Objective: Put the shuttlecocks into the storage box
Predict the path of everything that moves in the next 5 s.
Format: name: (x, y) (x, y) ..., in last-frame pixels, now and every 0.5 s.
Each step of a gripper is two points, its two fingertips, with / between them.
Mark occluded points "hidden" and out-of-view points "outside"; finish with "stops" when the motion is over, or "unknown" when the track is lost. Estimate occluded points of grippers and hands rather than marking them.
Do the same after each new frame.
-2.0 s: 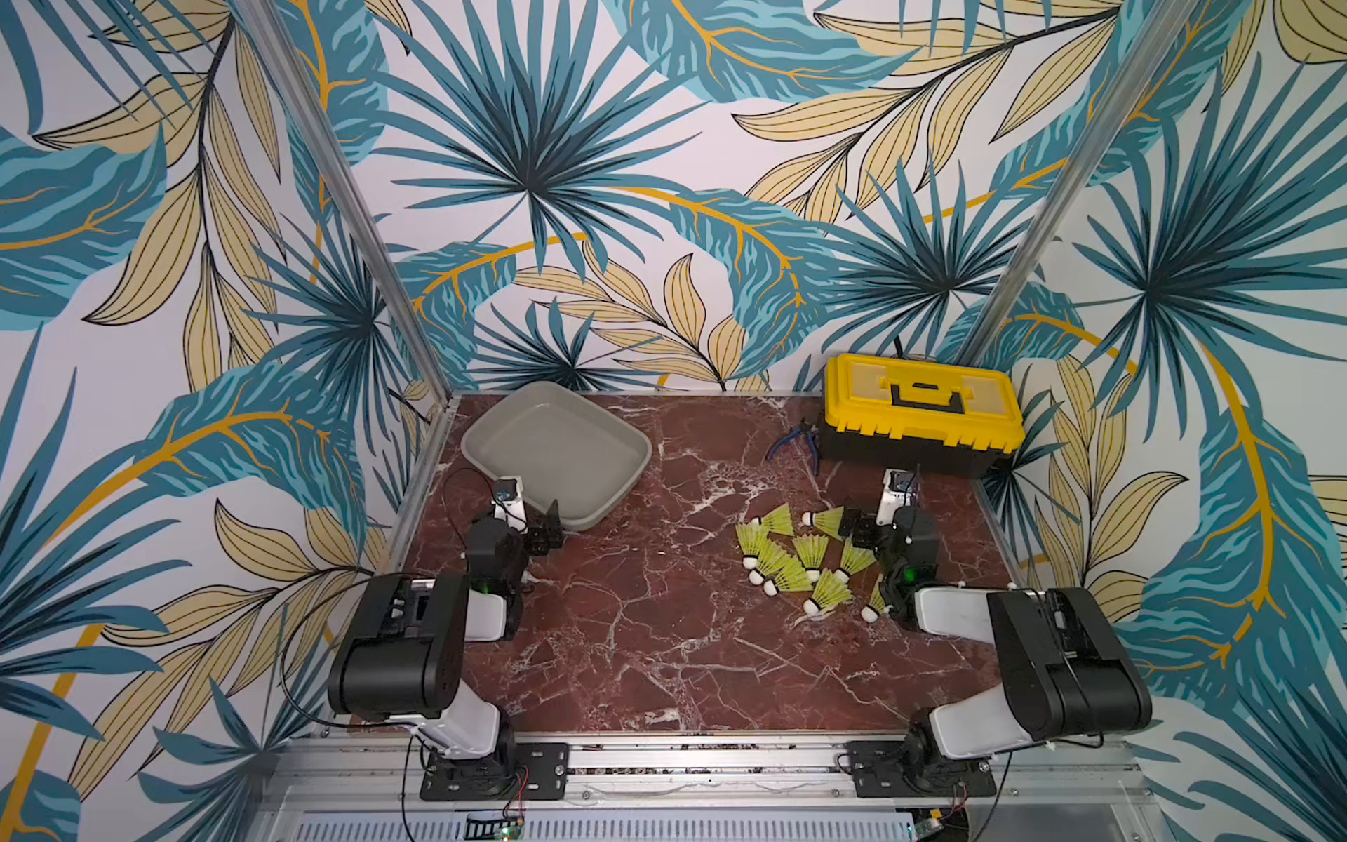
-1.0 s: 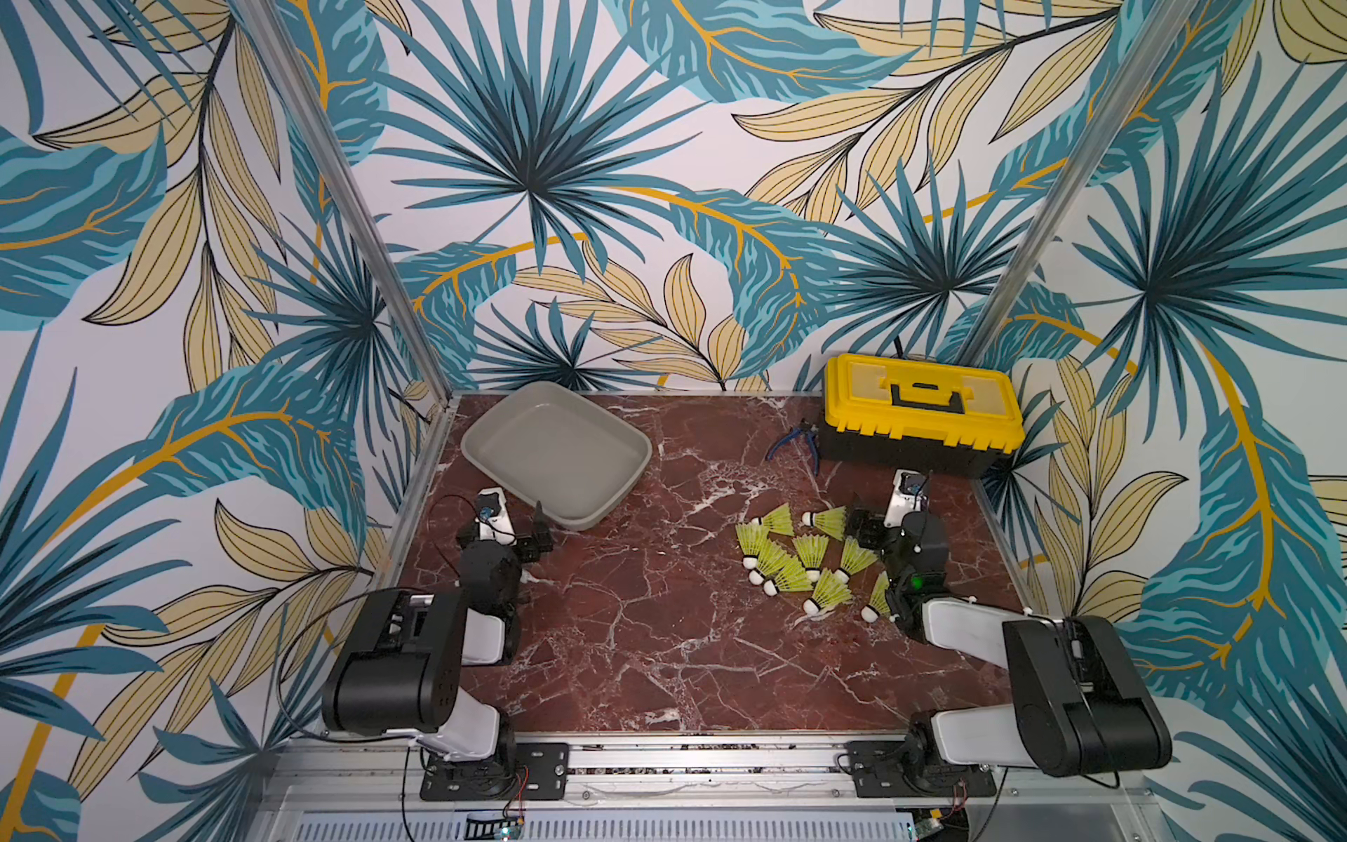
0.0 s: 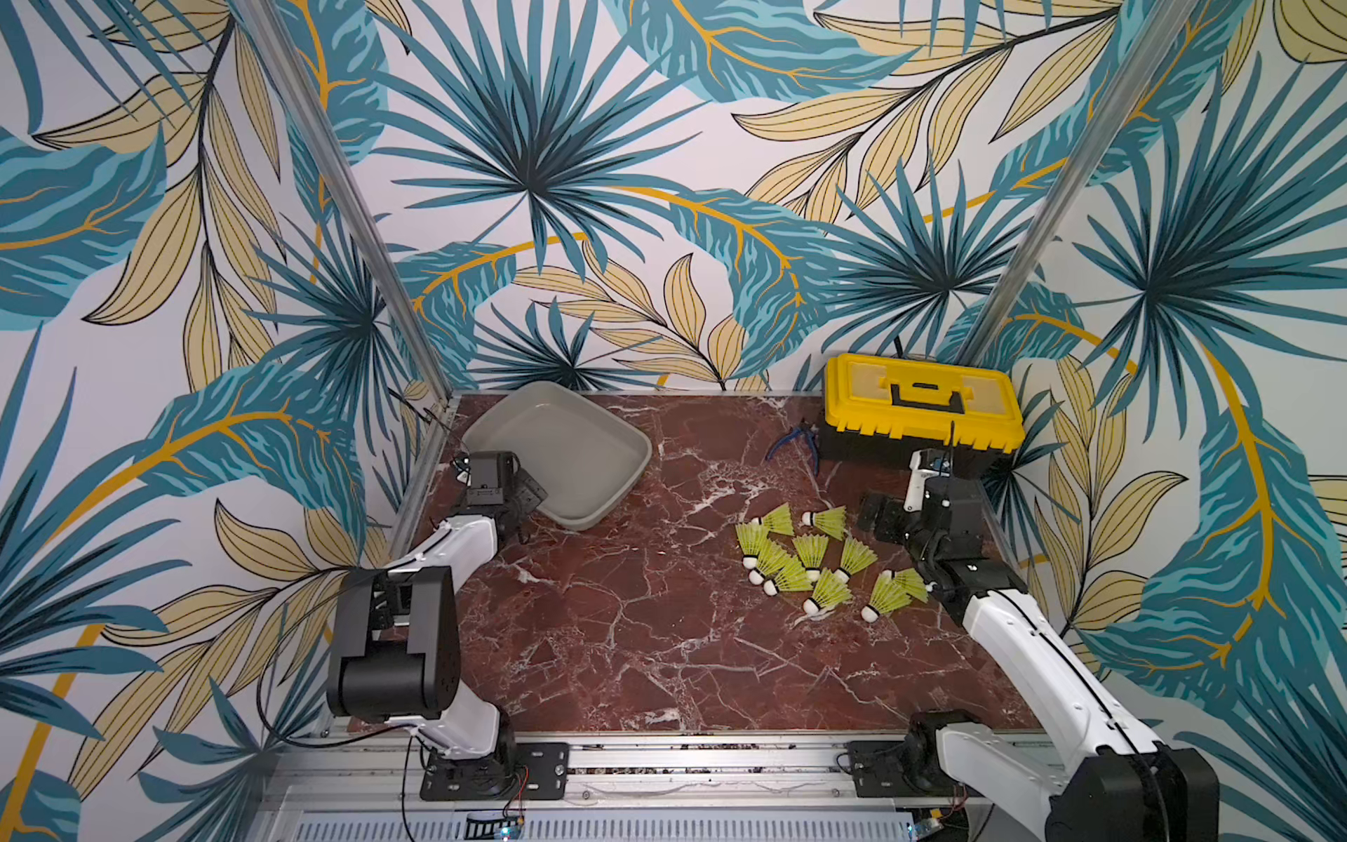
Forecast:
gray plastic storage tray: (556, 453) (567, 460) (599, 483) (628, 514) (657, 545) stops
robot's left gripper: (500, 516)/(530, 487) (522, 503)/(533, 493) (529, 508)/(532, 506) (568, 536)/(571, 535) (590, 562)/(593, 561) (588, 569)/(603, 562) (576, 553)/(596, 546) stops
robot's right gripper: (863, 495)/(916, 504) (859, 500)/(912, 508) (861, 503)/(915, 511) (858, 514)/(911, 521) (855, 520)/(907, 528) (857, 524)/(904, 538) (848, 556)/(876, 569) (818, 593)/(841, 604) (806, 592)/(826, 603) (804, 594)/(821, 603) (814, 584)/(825, 588)

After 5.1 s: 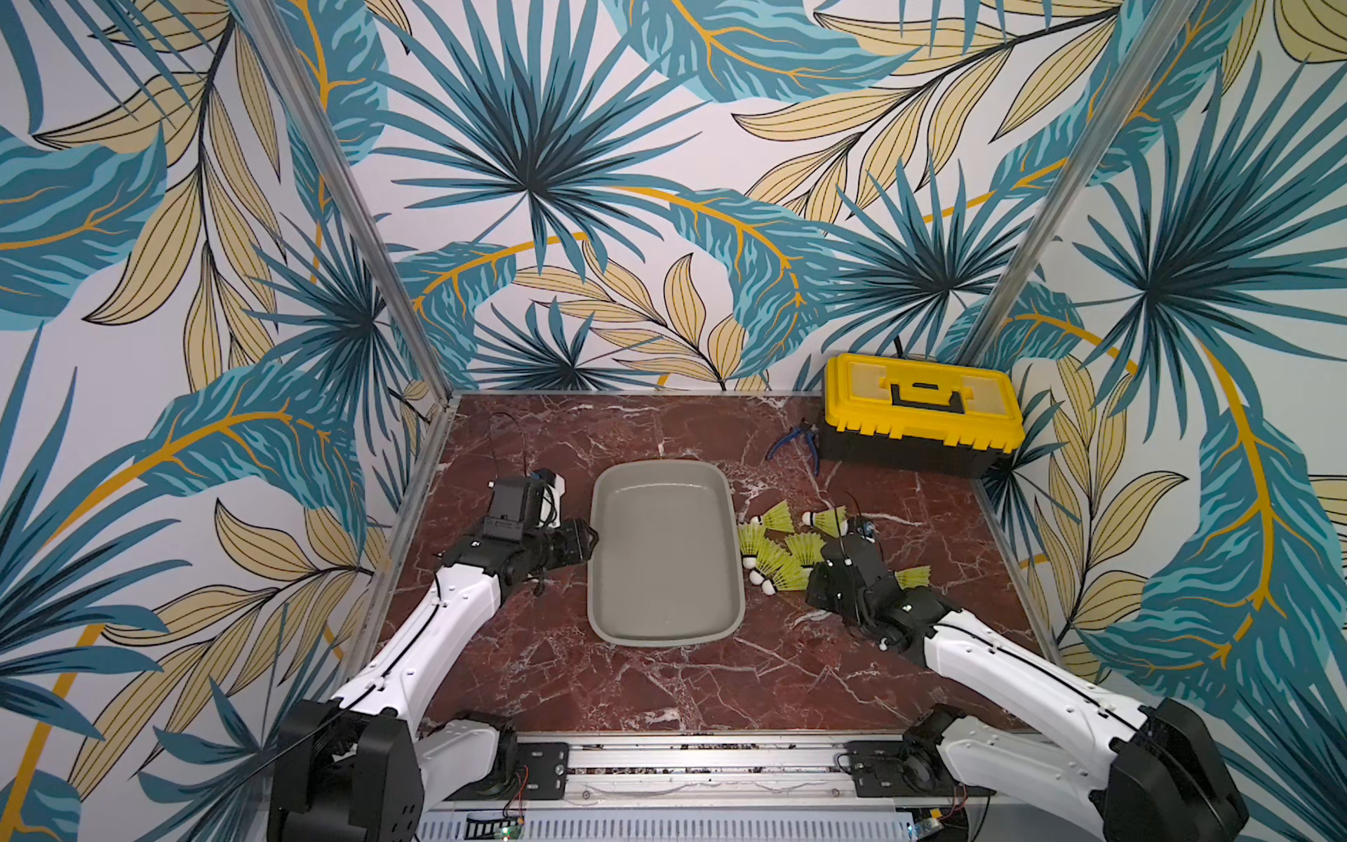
yellow shuttlecock: hidden (762, 518) (714, 500) (698, 512) (692, 516) (692, 514) (689, 495) (686, 491) (688, 505) (692, 499) (695, 496)
robot's left gripper: (578, 542)/(599, 537) (621, 496)/(640, 499) (663, 477)/(679, 489) (680, 493)/(692, 506) (685, 509)/(692, 517) (693, 509)/(693, 509) (684, 480)/(684, 480) stops
robot's right gripper: (812, 574)/(823, 577) (763, 543)/(772, 538) (713, 524)/(720, 517) (702, 539)/(707, 532) (698, 545)/(703, 538) (697, 545)/(705, 534) (721, 529)/(748, 512) (763, 507)/(799, 499) (778, 515)/(815, 508) (782, 524)/(819, 518) (780, 529)/(817, 522)

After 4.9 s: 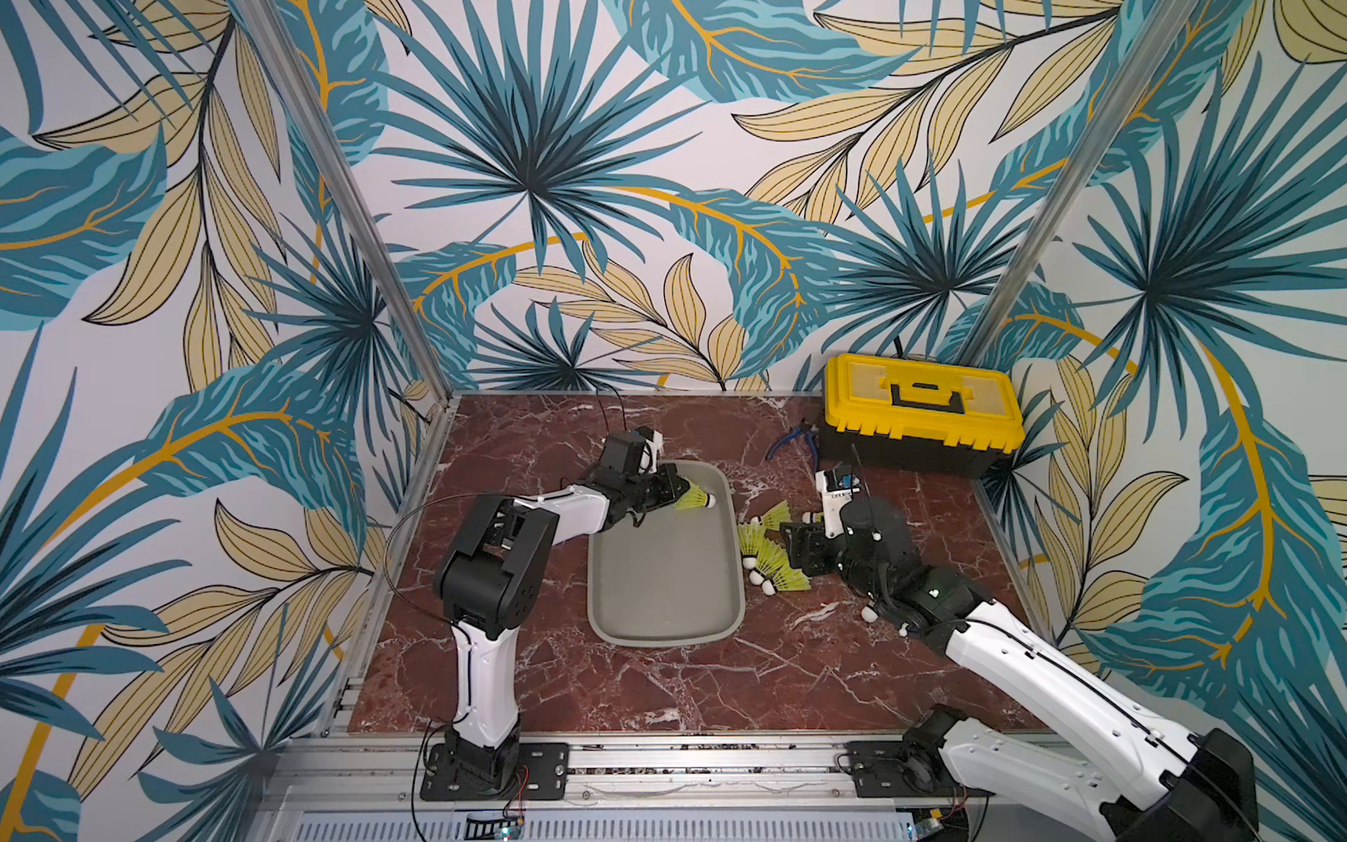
robot's left gripper: (688, 485)/(688, 485) (684, 483)/(692, 480) (682, 484)/(694, 479) (670, 473)/(688, 468) (643, 471)/(665, 469) (610, 500)/(635, 499) (599, 510)/(625, 509) stops
robot's right gripper: (782, 527)/(819, 520) (778, 531)/(815, 524) (779, 532)/(815, 526) (792, 537)/(831, 533) (807, 555)/(849, 556) (815, 563)/(852, 570) (827, 567)/(851, 577) (827, 558)/(851, 571) (830, 558)/(850, 569) stops

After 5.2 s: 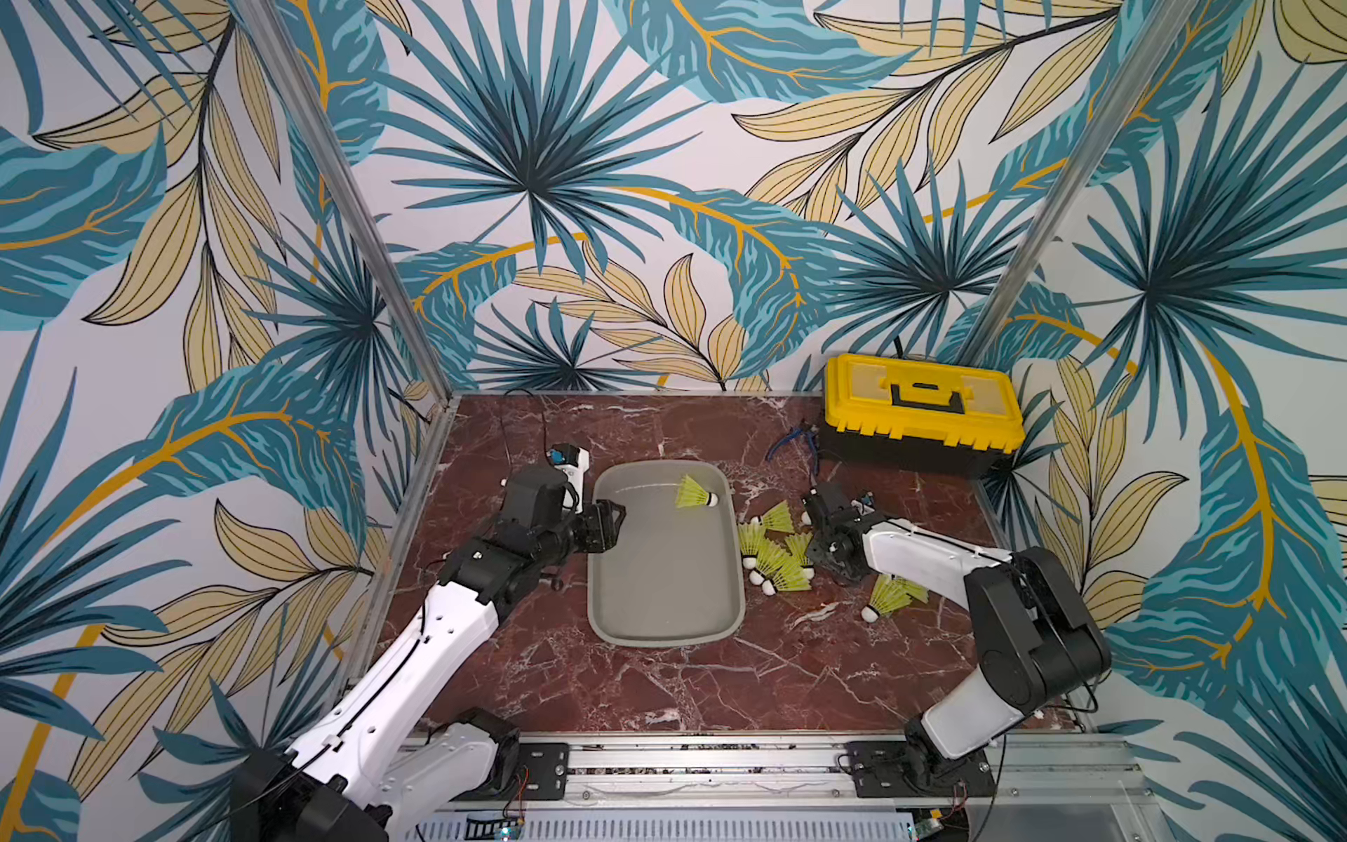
robot's left gripper: (597, 513)/(623, 511) (595, 515)/(622, 514) (596, 515)/(623, 514) (598, 511)/(625, 511) (602, 509)/(629, 510) (603, 508)/(630, 509) (600, 506)/(627, 508) (604, 502)/(631, 504) (603, 498)/(630, 500) (604, 497)/(630, 499) (626, 508)/(649, 511)

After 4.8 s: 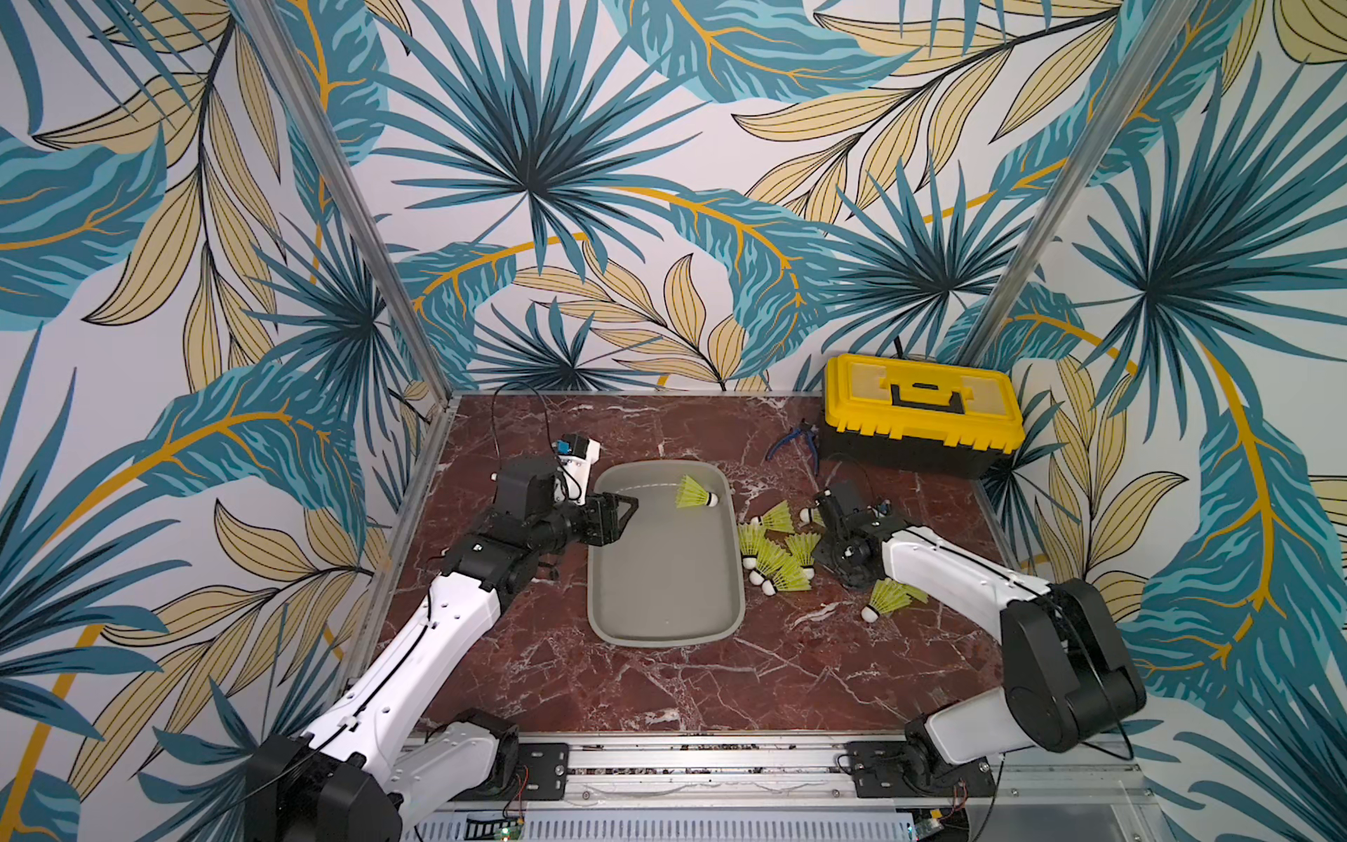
yellow shuttlecock: hidden (823, 514) (762, 516) (722, 520) (719, 527) (715, 528) (707, 522) stops
robot's left gripper: (612, 501)/(636, 503) (658, 498)/(680, 504) (697, 485)/(714, 499) (706, 504)/(721, 521) (710, 517)/(713, 521) (716, 514)/(716, 514) (709, 506)/(709, 506) (696, 502)/(696, 502) (696, 507)/(696, 507) stops
robot's right gripper: (834, 559)/(842, 564) (810, 533)/(818, 534) (757, 531)/(763, 529) (729, 543)/(733, 539) (725, 552)/(729, 548) (726, 549)/(730, 545) (750, 531)/(770, 518) (784, 517)/(811, 509) (793, 512)/(821, 505) stops

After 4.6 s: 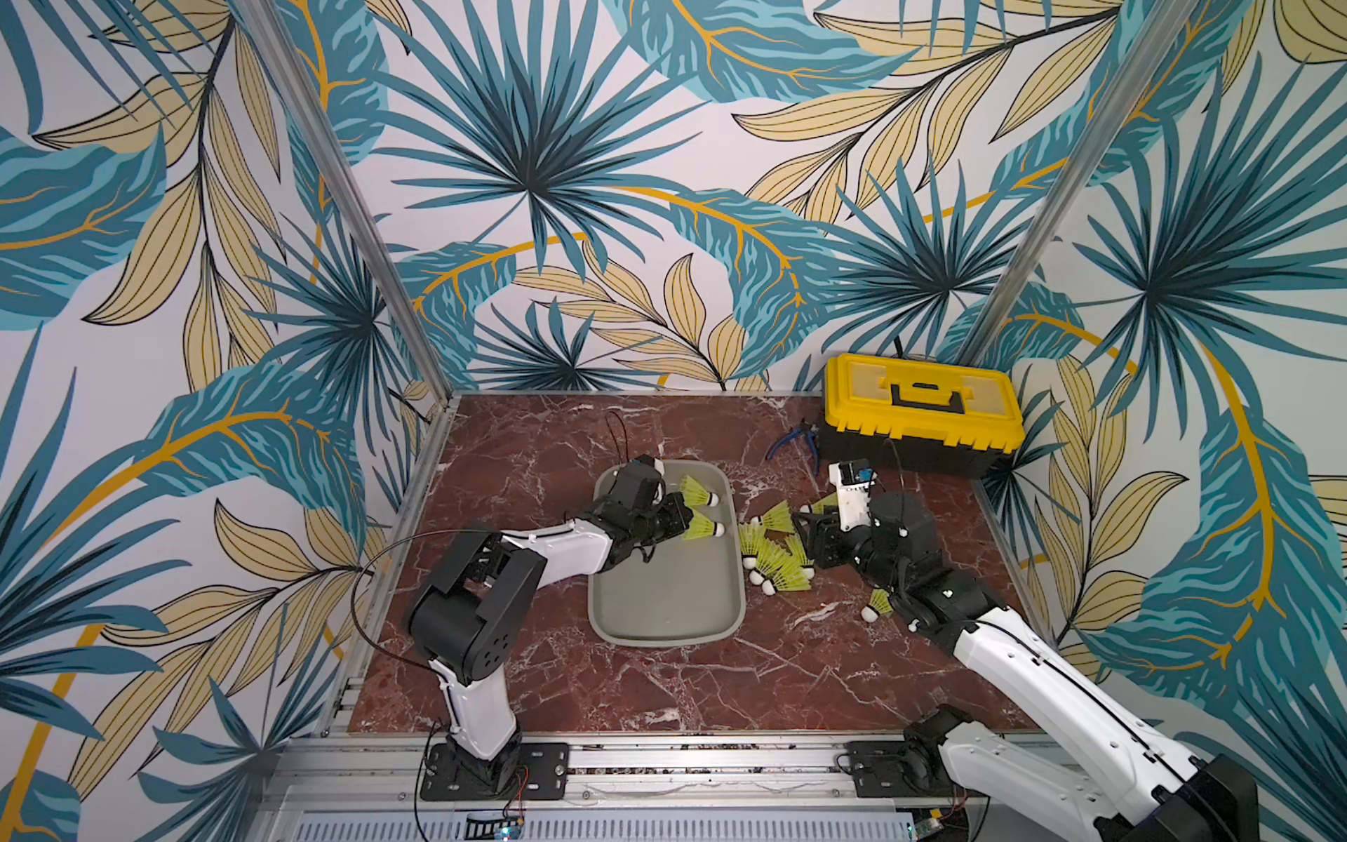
robot's left gripper: (692, 514)/(692, 514) (686, 512)/(686, 512) (683, 513)/(683, 513) (686, 510)/(686, 510) (681, 511)/(689, 508) (676, 507)/(693, 501) (665, 490)/(689, 484) (620, 490)/(651, 489) (607, 499)/(639, 498) stops
robot's right gripper: (794, 516)/(822, 509) (794, 515)/(822, 509) (793, 516)/(822, 510) (794, 517)/(822, 510) (794, 517)/(822, 510) (796, 518)/(825, 512) (808, 522)/(839, 520) (846, 552)/(878, 564) (863, 584)/(893, 605) (858, 596)/(886, 616) (858, 598)/(884, 617)

